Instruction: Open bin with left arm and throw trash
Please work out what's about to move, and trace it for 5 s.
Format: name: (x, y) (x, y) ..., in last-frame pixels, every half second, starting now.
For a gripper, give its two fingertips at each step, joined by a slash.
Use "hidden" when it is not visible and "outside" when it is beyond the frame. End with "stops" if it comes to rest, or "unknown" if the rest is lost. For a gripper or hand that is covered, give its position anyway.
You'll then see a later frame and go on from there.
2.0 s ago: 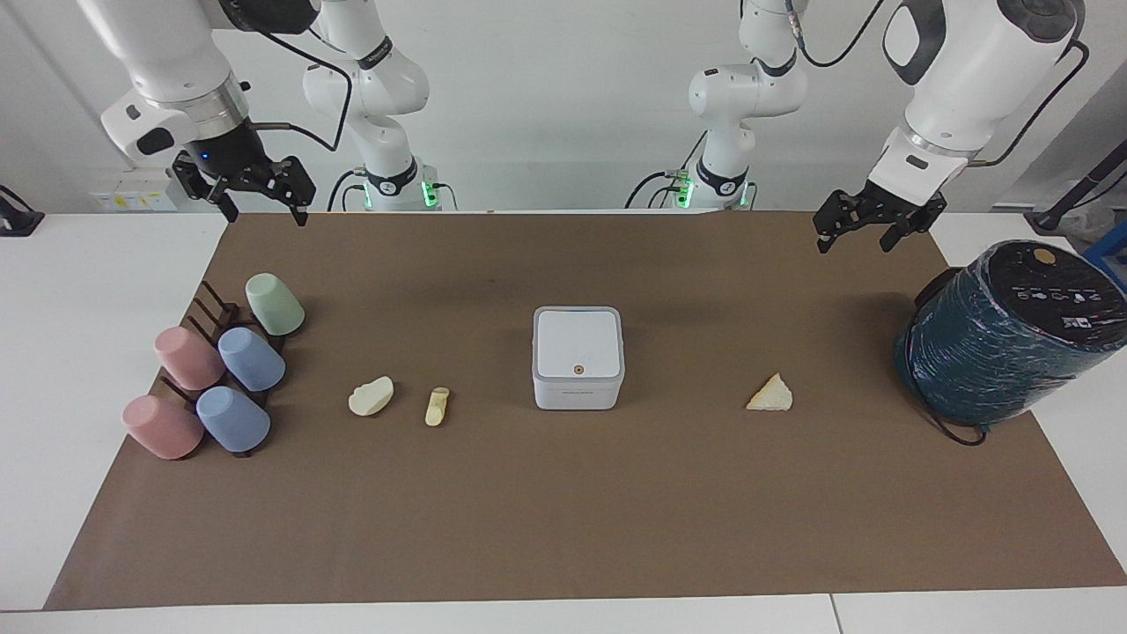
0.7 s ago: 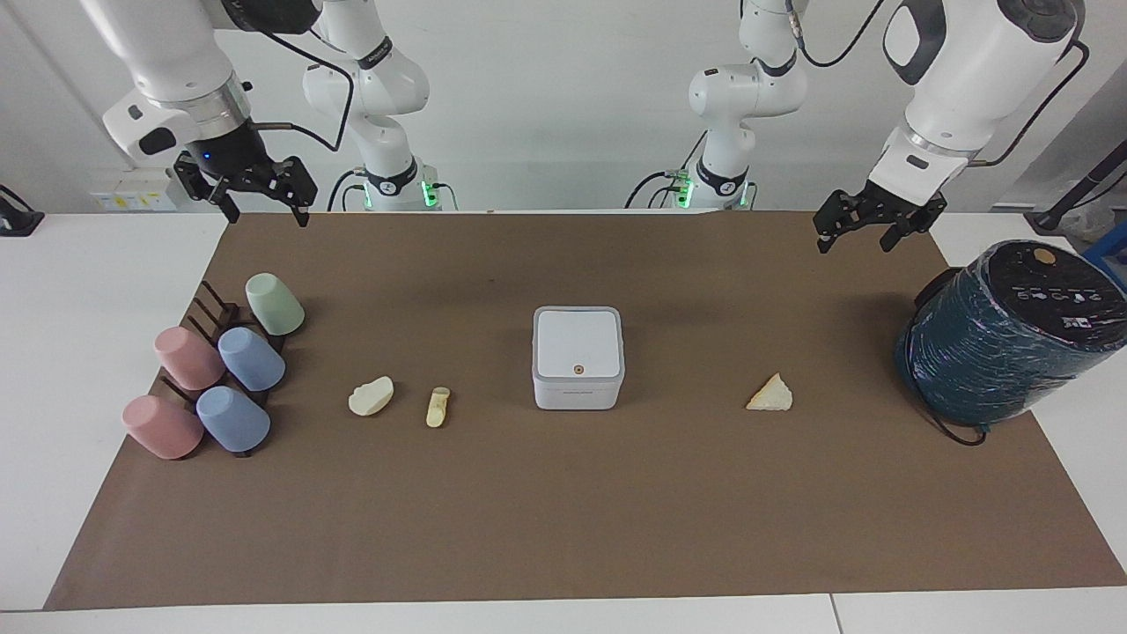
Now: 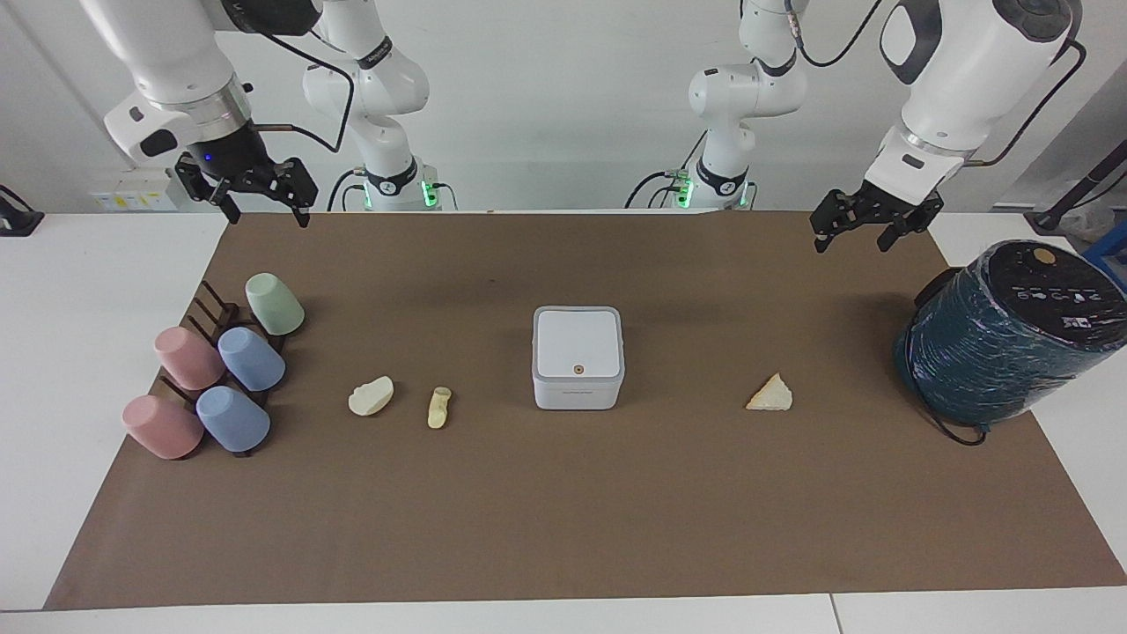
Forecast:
small yellowish food scrap: (439, 407) (449, 409) (449, 409) (449, 409) (449, 409) (449, 409) (448, 409) (443, 410) (431, 400) (419, 379) (416, 354)
robot's left gripper: (824, 248)/(880, 246) (833, 251)/(840, 251) (819, 254)/(820, 254) (770, 265)/(770, 265) (705, 298)/(705, 297) (661, 330)/(661, 330) (642, 353)/(642, 352) (599, 371)/(599, 370) (582, 364)/(583, 364) (578, 362)/(578, 361) (589, 362)/(590, 361)
robot's right gripper: (238, 219)/(302, 222) (237, 220)/(301, 224) (237, 225)/(301, 228) (250, 277)/(313, 280) (318, 371)/(374, 371) (388, 407)/(440, 405) (423, 416)/(470, 413) (438, 414)/(449, 414) (428, 398)/(433, 397) (421, 384)/(426, 384) (414, 351)/(418, 351)

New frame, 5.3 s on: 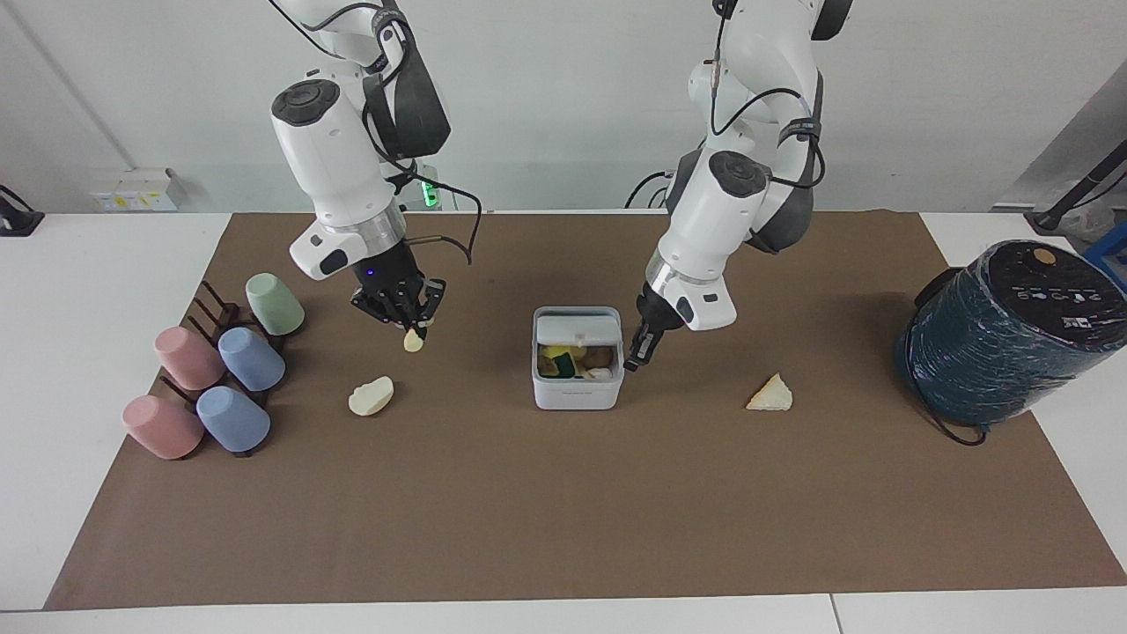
small yellowish food scrap: (414, 335) (486, 342) (545, 348) (567, 350) (578, 355) (581, 368) stops
robot's left gripper: (630, 368)/(630, 368) (685, 376)/(685, 376) (733, 381)/(733, 381) (764, 384)/(765, 384) (767, 392)/(782, 394) (765, 398)/(794, 403) (751, 389)/(798, 398) (746, 388)/(794, 397) (761, 394)/(778, 397) (767, 395)/(775, 396) (778, 382)/(785, 383)
robot's right gripper: (416, 337)/(420, 336) (487, 335)/(491, 335) (551, 351)/(556, 350) (557, 352)/(573, 351) (539, 348)/(588, 344) (540, 345)/(590, 341) (440, 340)/(494, 339) (346, 381)/(402, 376) (338, 397)/(392, 393) (346, 398)/(397, 395) (362, 398)/(377, 398)

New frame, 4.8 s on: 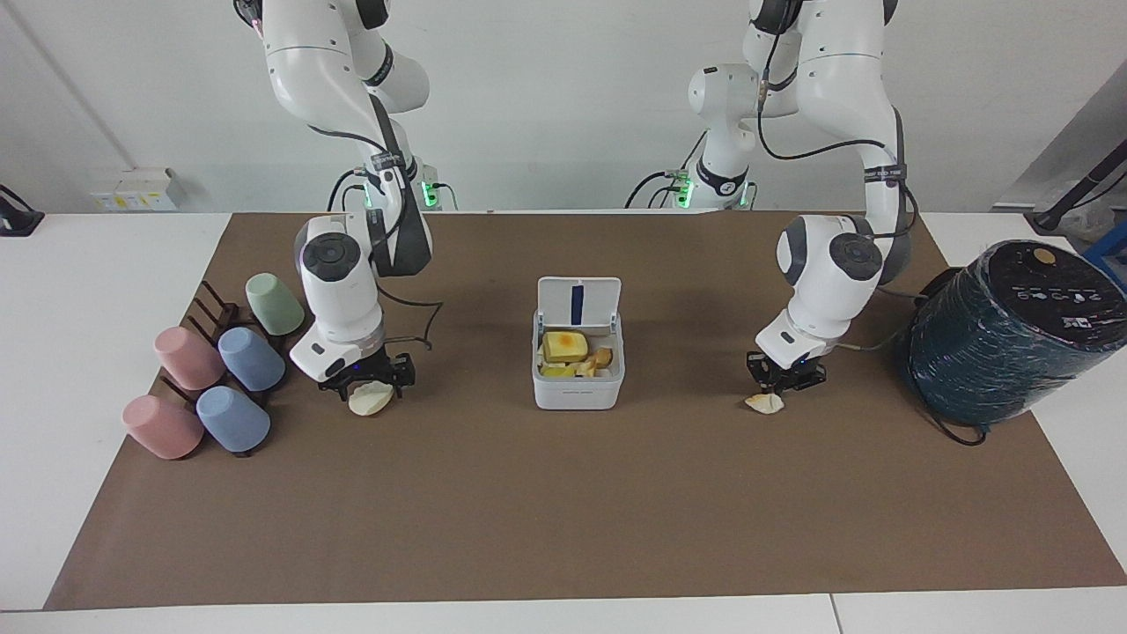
cream oval food scrap: (372, 396) (366, 398) (365, 395) (381, 368) (420, 358) (463, 347) (466, 349) (482, 350) (544, 345) (579, 349) (574, 354)
cream triangular food scrap: (764, 400) (764, 377) (687, 358) (611, 336) (601, 335) (602, 337) (600, 353) stops
robot's left gripper: (774, 391)/(782, 392) (755, 363)/(763, 363) (660, 341)/(667, 339) (602, 325)/(609, 323) (589, 327)/(608, 320) (583, 327)/(607, 316) (579, 328)/(611, 312) (614, 345)/(645, 325) (724, 336)/(756, 318) (795, 276)/(839, 271) (801, 233)/(854, 235)
robot's right gripper: (356, 398)/(387, 396) (364, 397)/(374, 397) (360, 378)/(367, 378) (388, 361)/(395, 361) (452, 345)/(458, 345) (466, 343)/(472, 344) (466, 343)/(472, 344) (514, 341)/(519, 342) (566, 344)/(572, 345) (570, 342)/(588, 344) (554, 336)/(598, 342)

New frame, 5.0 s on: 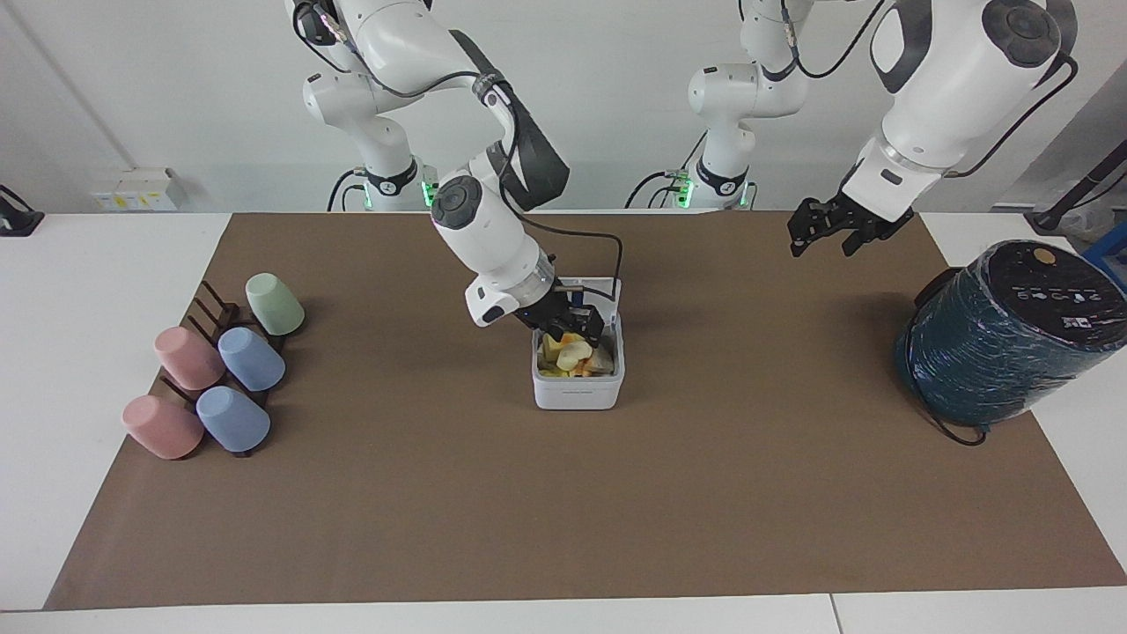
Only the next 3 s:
robot's left gripper: (801, 233)/(854, 235) (796, 231)/(856, 234) (798, 241)/(858, 244) (801, 249)/(861, 252) (814, 253)/(873, 254) stops
robot's right gripper: (554, 336)/(598, 342) (491, 345)/(544, 347) (342, 328)/(402, 332) (248, 265)/(311, 269) (231, 230)/(295, 233) (238, 222)/(302, 226) (238, 218)/(302, 222)

